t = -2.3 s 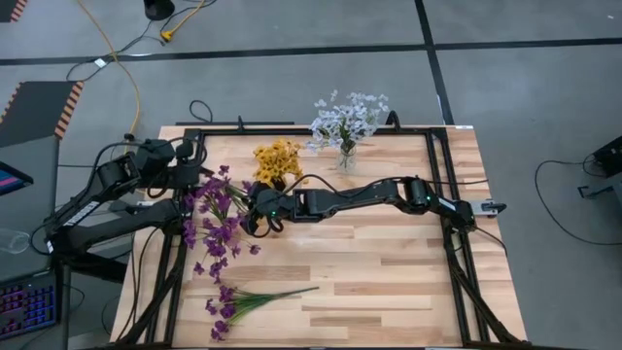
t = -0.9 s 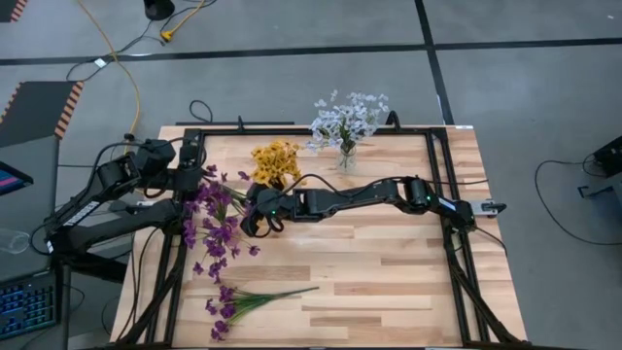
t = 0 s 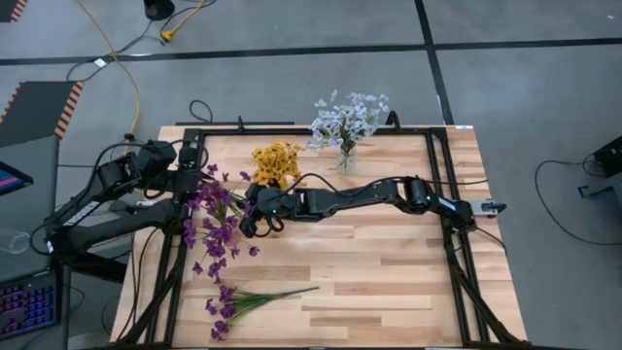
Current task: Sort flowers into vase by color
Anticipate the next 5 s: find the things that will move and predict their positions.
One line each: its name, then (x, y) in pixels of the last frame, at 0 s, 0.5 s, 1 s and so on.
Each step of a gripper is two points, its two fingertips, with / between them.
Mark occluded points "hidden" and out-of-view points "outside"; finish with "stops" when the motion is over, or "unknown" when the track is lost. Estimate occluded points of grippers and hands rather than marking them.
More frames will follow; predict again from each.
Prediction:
yellow flower bunch: (243, 203) (243, 203) (244, 201) (244, 198) (240, 179) (232, 157) (222, 138) (212, 119) (213, 123) (211, 130) (226, 139)
robot's left gripper: (214, 181)/(212, 193) (214, 182)/(213, 191) (213, 185)/(213, 187) (213, 183)/(212, 186) (206, 173)/(206, 175) (198, 163)/(199, 165) (194, 153)/(195, 155) (186, 134)/(187, 136) (194, 135)/(195, 137) (189, 143)/(189, 146) (208, 148)/(207, 151)
robot's right gripper: (237, 203)/(238, 201) (237, 203)/(238, 201) (237, 202)/(238, 201) (235, 205)/(240, 198) (241, 210)/(245, 203) (241, 213)/(245, 206) (248, 226)/(251, 219) (259, 230)/(262, 222) (263, 202)/(267, 192) (244, 172)/(247, 162) (241, 168)/(244, 157)

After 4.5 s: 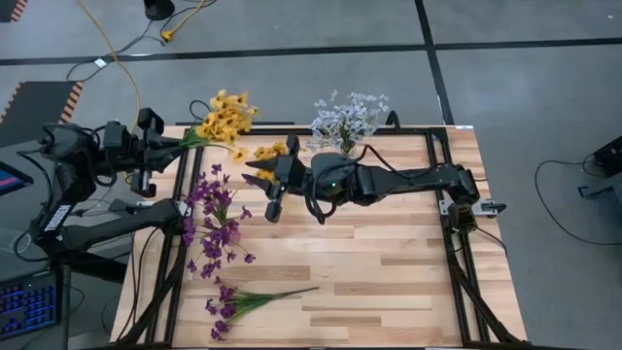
yellow flower bunch: (211, 130) (226, 139) (239, 153) (249, 159) (259, 162) (261, 163) (263, 164) (264, 164) (270, 161) stops
robot's left gripper: (189, 143)/(189, 146) (208, 148)/(207, 151) (217, 159)/(217, 162) (225, 163)/(224, 165) (242, 165)/(241, 167) (247, 165)/(247, 168) (246, 172)/(244, 176) (249, 166)/(244, 181) (268, 168)/(263, 183) (286, 178)/(281, 192) (285, 182)/(282, 190)
robot's right gripper: (244, 172)/(247, 162) (241, 168)/(244, 157) (241, 157)/(245, 147) (237, 175)/(242, 157) (237, 174)/(242, 154) (239, 169)/(241, 159) (240, 165)/(240, 163) (246, 172)/(247, 170) (259, 171)/(259, 169) (262, 177)/(263, 175) (265, 182)/(265, 180)

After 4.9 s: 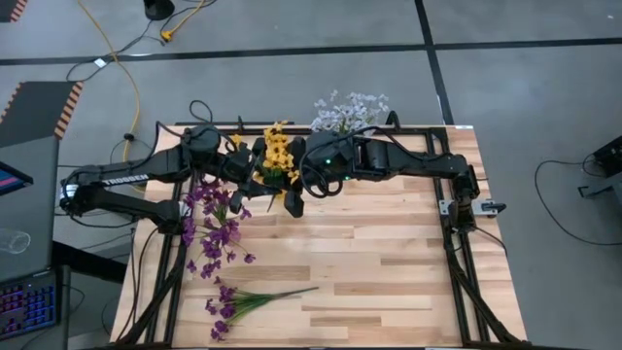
yellow flower bunch: (273, 164) (270, 163) (259, 155) (223, 123) (225, 107) (226, 120) (227, 124) stops
robot's left gripper: (285, 181)/(281, 191) (283, 185)/(283, 186) (276, 179)/(275, 180) (244, 138)/(244, 139) (238, 123)/(239, 124) (242, 134)/(242, 136) (244, 139)/(244, 140) stops
robot's right gripper: (265, 182)/(265, 180) (263, 181)/(264, 179) (262, 182)/(264, 169) (310, 177)/(311, 162) (312, 192)/(316, 179) (314, 202)/(320, 192) (298, 199)/(304, 190) (284, 190)/(291, 182) (280, 191)/(286, 183) (279, 189)/(288, 178) (279, 182)/(288, 171)

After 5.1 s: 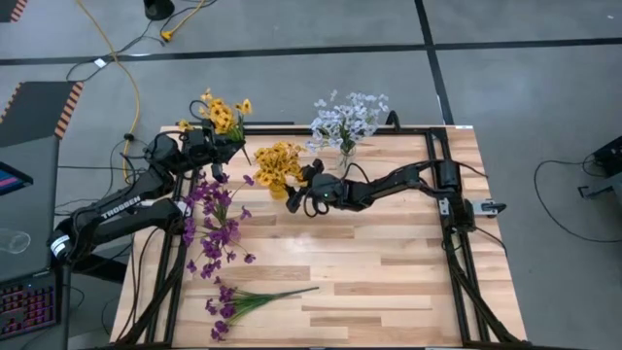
yellow flower bunch: (228, 125) (228, 125) (228, 125) (229, 126) (230, 126) (230, 125) (229, 122) (232, 117) (234, 118) (238, 123) (245, 129)
robot's left gripper: (244, 138)/(244, 140) (244, 138)/(245, 140) (244, 138)/(245, 141) (244, 139)/(245, 141) (245, 140)/(245, 142) (245, 140)/(245, 142) (245, 140)/(245, 142) (249, 135)/(249, 136) (251, 133)/(251, 134) (255, 142)/(255, 143) (262, 144)/(262, 145)
robot's right gripper: (279, 182)/(288, 171) (288, 190)/(298, 177) (284, 186)/(292, 173) (280, 186)/(288, 173) (272, 185)/(280, 172) (267, 182)/(275, 169) stops

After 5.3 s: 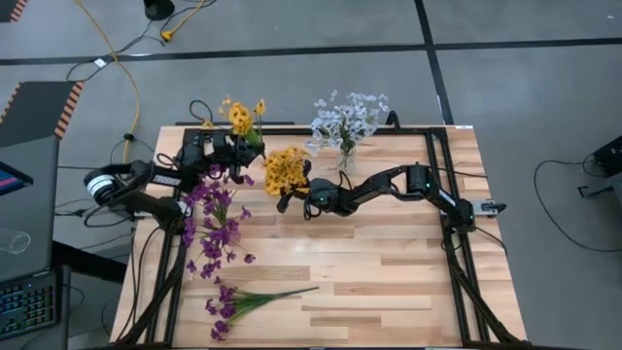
yellow flower bunch: (248, 130) (253, 143) (257, 150) (256, 153) (255, 152) (255, 152) (255, 151) (255, 152) (256, 154) stops
yellow vase with yellow flowers: (285, 174) (274, 169) (273, 171) stops
robot's left gripper: (265, 146)/(265, 147) (268, 157)/(268, 158) (272, 165)/(272, 166) (273, 169)/(273, 170) (273, 165)/(273, 171) (270, 162)/(269, 171) (262, 154)/(262, 163) (253, 150)/(253, 159) (245, 151)/(246, 160) stops
robot's right gripper: (269, 178)/(274, 171) (269, 178)/(274, 171) (270, 178)/(275, 171) (271, 178)/(276, 171) (271, 178)/(276, 171) (271, 178)/(276, 171) (270, 179)/(276, 170) (270, 180)/(277, 169) (270, 182)/(278, 171) (274, 185)/(282, 172) (275, 191)/(283, 179)

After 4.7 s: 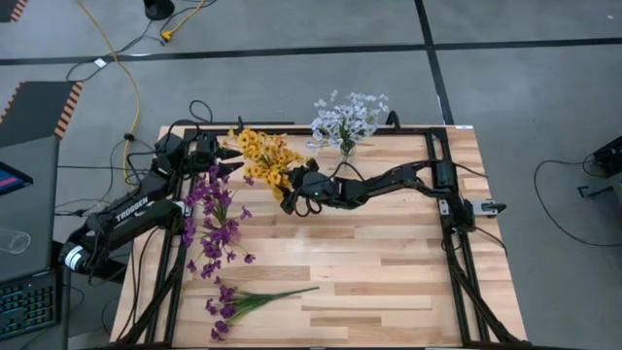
robot's left gripper: (242, 154)/(243, 162) (242, 154)/(243, 162) (242, 154)/(243, 162) (242, 154)/(243, 162) (238, 145)/(240, 154) stops
robot's right gripper: (275, 184)/(283, 172) (275, 194)/(282, 182) (281, 195)/(289, 182) (291, 200)/(298, 186) (281, 242)/(284, 227) (267, 289)/(266, 272) (260, 313)/(259, 295) (262, 311)/(261, 294) (260, 310)/(258, 293) (261, 306)/(260, 290) (264, 302)/(263, 295)

